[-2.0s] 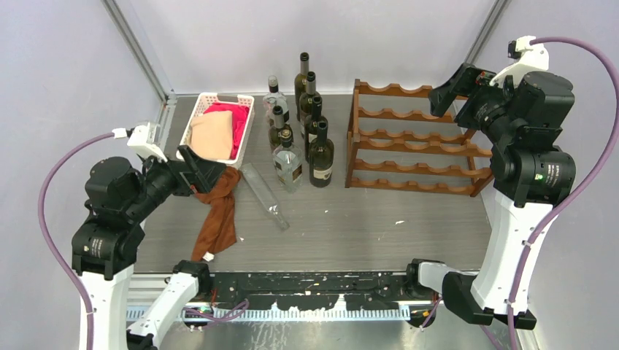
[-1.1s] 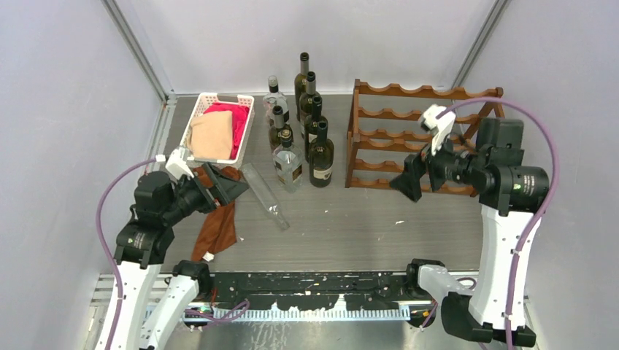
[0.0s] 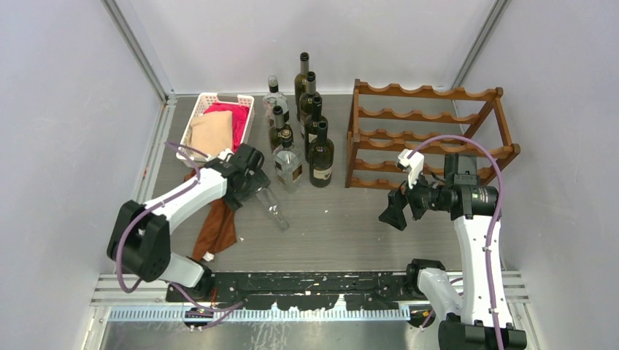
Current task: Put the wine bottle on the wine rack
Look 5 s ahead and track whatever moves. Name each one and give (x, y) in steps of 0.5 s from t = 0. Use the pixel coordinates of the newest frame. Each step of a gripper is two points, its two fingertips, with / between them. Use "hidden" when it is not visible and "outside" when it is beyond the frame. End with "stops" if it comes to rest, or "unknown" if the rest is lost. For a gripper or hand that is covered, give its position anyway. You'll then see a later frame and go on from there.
slim clear glass bottle: (264, 195) (264, 195) (264, 195) (256, 207) (254, 197) (275, 158) (312, 119) (326, 108) stops
robot's left gripper: (241, 204)/(263, 187) (247, 201)/(268, 185) (254, 198)/(265, 190) (247, 206)/(259, 195) (256, 199)/(263, 191) (279, 154)/(286, 151) (311, 118)/(322, 109) (325, 109)/(335, 97) stops
robot's right gripper: (380, 217)/(397, 197) (378, 217)/(395, 198) (378, 217)/(393, 198) (375, 219)/(390, 200) (370, 224)/(379, 206) (361, 204)/(367, 181) (355, 162)/(367, 140) (341, 137)/(357, 122) (331, 134)/(347, 122) stops

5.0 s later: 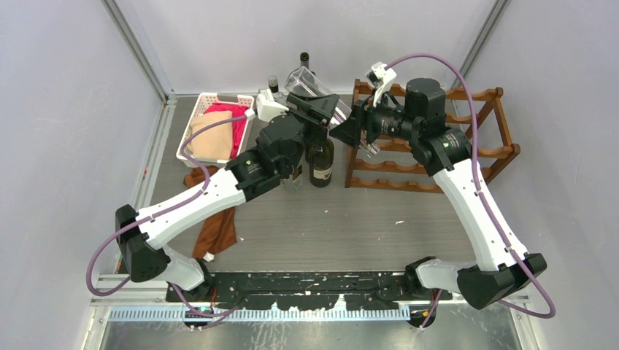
slim clear glass bottle: (329, 107) (341, 105) (354, 145) (367, 184) (388, 205) (415, 212) (442, 213) (471, 213) (476, 205) (473, 201) (470, 197)
robot's left gripper: (327, 110)/(335, 97) (325, 112)/(335, 88) (305, 121)/(319, 102) (274, 177)/(290, 192) (241, 190)/(260, 208) (257, 194)/(280, 211) (261, 195)/(283, 214) (265, 195)/(287, 214) (267, 194)/(289, 213) (272, 192)/(294, 210) (275, 191)/(297, 208)
robot's right gripper: (331, 131)/(345, 121) (340, 127)/(353, 120) (361, 123)/(372, 116) (374, 191)/(383, 173) (391, 237)/(401, 220) (416, 230)/(432, 220) (444, 232)/(462, 226) (470, 228)/(491, 225) (470, 217)/(491, 218) (457, 208)/(476, 210) (454, 196)/(471, 200)

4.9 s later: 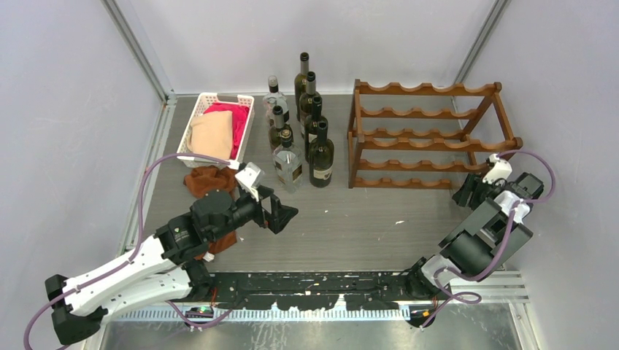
slim clear glass bottle: (470, 197) (469, 195) (469, 195) (469, 195) (469, 195) (469, 195) (469, 195) (464, 193) (461, 192) (460, 191) (459, 186)
robot's left gripper: (275, 191)/(297, 208) (276, 192)/(299, 209) (285, 189)/(303, 205) (341, 135)/(358, 164) (382, 123)/(383, 156) (376, 130)/(375, 150) (377, 139)/(377, 145) (369, 140)/(369, 146) (371, 127)/(374, 155) (337, 141)/(348, 174) (279, 184)/(294, 213)
robot's right gripper: (455, 197)/(471, 201) (455, 191)/(472, 195) (454, 192)/(471, 194) (454, 193)/(472, 194) (454, 194)/(472, 195) (454, 194)/(471, 196) (453, 194)/(471, 196) (447, 191)/(464, 192) (442, 189)/(458, 191) (442, 188)/(458, 189) (443, 181)/(458, 184)

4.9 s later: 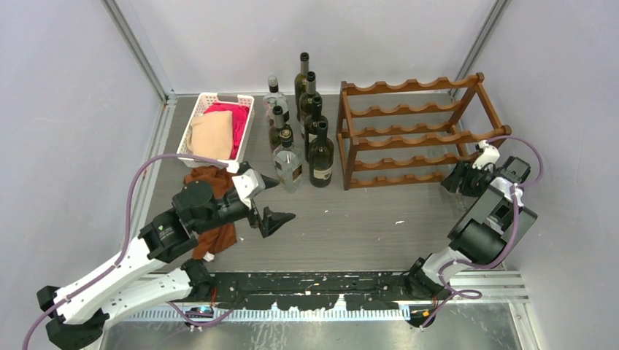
slim clear glass bottle: (459, 188) (459, 176) (458, 172) (458, 172) (458, 172) (458, 172) (458, 172) (457, 168) (452, 157) (449, 150) (448, 148)
robot's left gripper: (281, 183)/(295, 213) (280, 185)/(295, 213) (280, 187)/(295, 215) (280, 188)/(294, 216) (277, 192)/(291, 219) (273, 198)/(286, 223) (278, 200)/(291, 222) (279, 200)/(292, 222) (280, 204)/(292, 227) stops
robot's right gripper: (443, 183)/(458, 185) (444, 175)/(460, 180) (446, 171)/(464, 179) (449, 170)/(472, 178) (455, 179)/(480, 183) (458, 188)/(478, 190) (459, 188)/(473, 187) (461, 187)/(470, 186) (457, 185)/(466, 184) (454, 178)/(463, 177) (452, 181)/(462, 179)

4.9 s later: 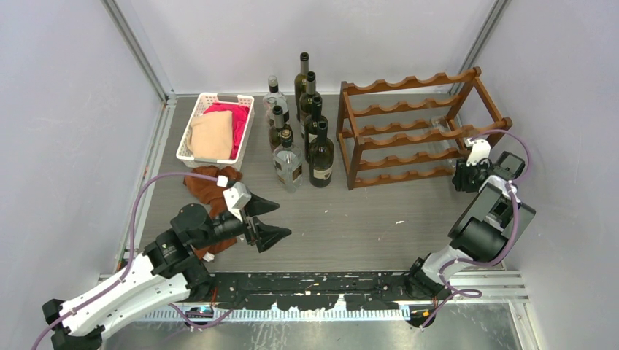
robot's left gripper: (281, 206)/(292, 229) (283, 206)/(294, 228) (285, 206)/(296, 228) (287, 205)/(298, 227) (283, 205)/(295, 227) (271, 198)/(288, 216) (261, 185)/(287, 201) (263, 171)/(287, 183) (272, 162)/(292, 174) (280, 158)/(298, 171) (286, 156)/(301, 168)
robot's right gripper: (453, 181)/(462, 179) (452, 181)/(461, 180) (450, 180)/(459, 178) (446, 177)/(456, 176) (444, 179)/(472, 176) (426, 192)/(453, 183) (398, 198)/(417, 190) stops

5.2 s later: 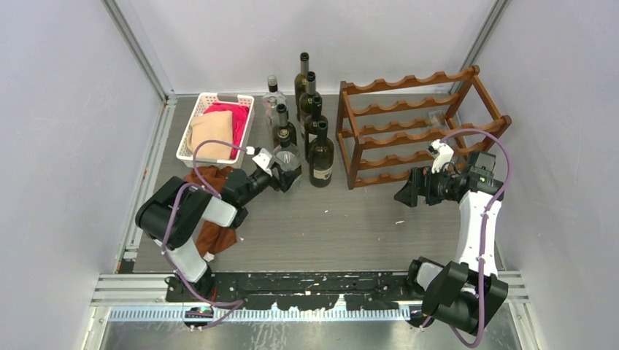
clear labelled bottle with black cap: (287, 162) (285, 184) (294, 213) (308, 226) (319, 227) (320, 228) (329, 229) stops
robot's left gripper: (285, 157)/(299, 169) (282, 179)/(294, 192) (291, 218)/(298, 235) (313, 219)/(315, 239) (320, 220)/(322, 240) (321, 218)/(324, 243) (302, 223)/(304, 254) (309, 214)/(311, 243) (311, 221)/(312, 239) stops
robot's right gripper: (395, 196)/(416, 192) (394, 198)/(414, 191) (385, 218)/(393, 195) (369, 227)/(367, 197) (356, 223)/(354, 202) (356, 220)/(354, 210) (367, 229)/(366, 220) (367, 229)/(367, 220) (367, 238)/(367, 219) (361, 243)/(359, 216) (356, 241)/(353, 213)

